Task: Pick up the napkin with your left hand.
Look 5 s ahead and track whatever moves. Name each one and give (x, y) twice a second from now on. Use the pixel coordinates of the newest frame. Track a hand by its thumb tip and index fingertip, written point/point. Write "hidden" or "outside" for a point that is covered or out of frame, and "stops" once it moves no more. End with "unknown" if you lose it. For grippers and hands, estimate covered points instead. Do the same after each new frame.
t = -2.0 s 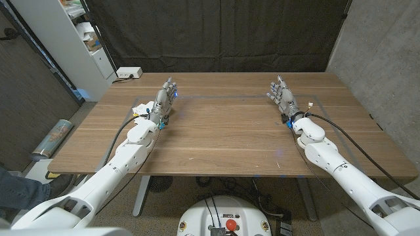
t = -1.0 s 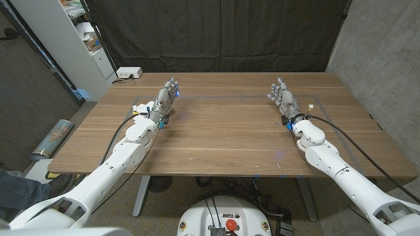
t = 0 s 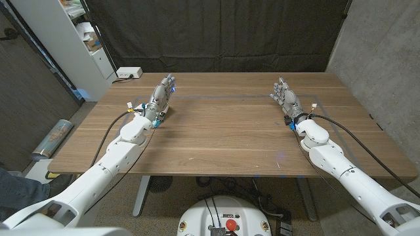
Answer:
left robot hand: (170, 75)/(173, 78) (170, 71)/(173, 75) (167, 69)/(171, 73) (164, 68)/(168, 72) (161, 68)/(165, 71) (159, 68)/(163, 72) (156, 69)/(159, 72) (153, 69)/(156, 73) (149, 71)/(151, 74) (147, 72)/(148, 75) (146, 73)/(145, 75)

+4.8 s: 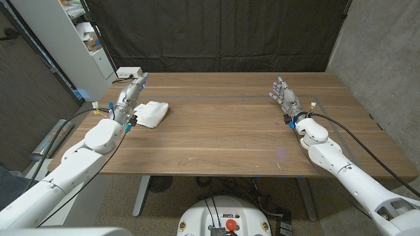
left robot hand: (146, 73)/(146, 75) (144, 74)/(143, 75) (143, 73)/(140, 75) (141, 73)/(137, 74) (141, 74)/(134, 73) stops

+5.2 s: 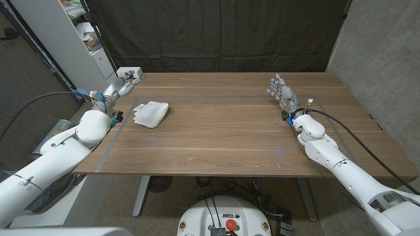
left robot hand: (144, 77)/(133, 71) (149, 79)/(136, 72) (152, 82)/(137, 74) (154, 84)/(137, 74) (155, 87)/(138, 74) (156, 90)/(139, 75) (156, 92)/(140, 76) (156, 93)/(141, 77) (157, 94)/(142, 79) (157, 98)/(143, 82) (158, 100)/(146, 85)

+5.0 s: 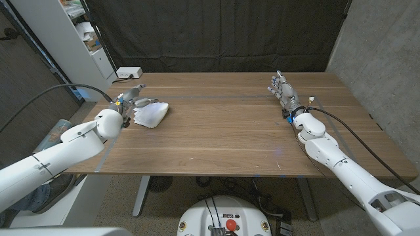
left robot hand: (158, 100)/(146, 85) (160, 103)/(148, 88) (161, 105)/(150, 91) (162, 107)/(151, 92) (163, 109)/(152, 95) (163, 112)/(152, 98) (164, 113)/(153, 99) (166, 114)/(155, 100) (167, 115)/(157, 102) (167, 116)/(158, 103) (168, 117)/(159, 104)

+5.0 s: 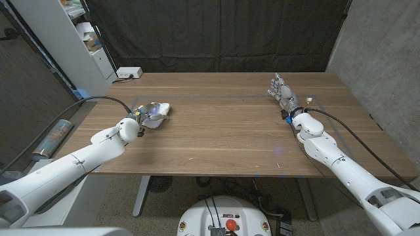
white folded napkin: (153, 115) (154, 116) (154, 116) (153, 116) (153, 117) (152, 117) (152, 115) (152, 112) (151, 109) (150, 106) (149, 101)
left robot hand: (168, 117)/(159, 104) (163, 118)/(159, 107) (158, 117)/(156, 108) (157, 116)/(155, 108) (157, 116)/(156, 108) (157, 116)/(156, 108) (156, 113)/(156, 105) (155, 110)/(155, 102) (153, 107)/(154, 99) (153, 104)/(154, 95) (152, 99)/(153, 90)

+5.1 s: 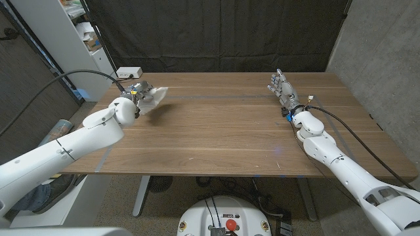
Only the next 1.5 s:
white folded napkin: (149, 100) (148, 95) (149, 91) (150, 88)
left robot hand: (152, 98)/(153, 88) (152, 92)/(152, 83) (153, 89)/(153, 79) (153, 86)/(153, 76)

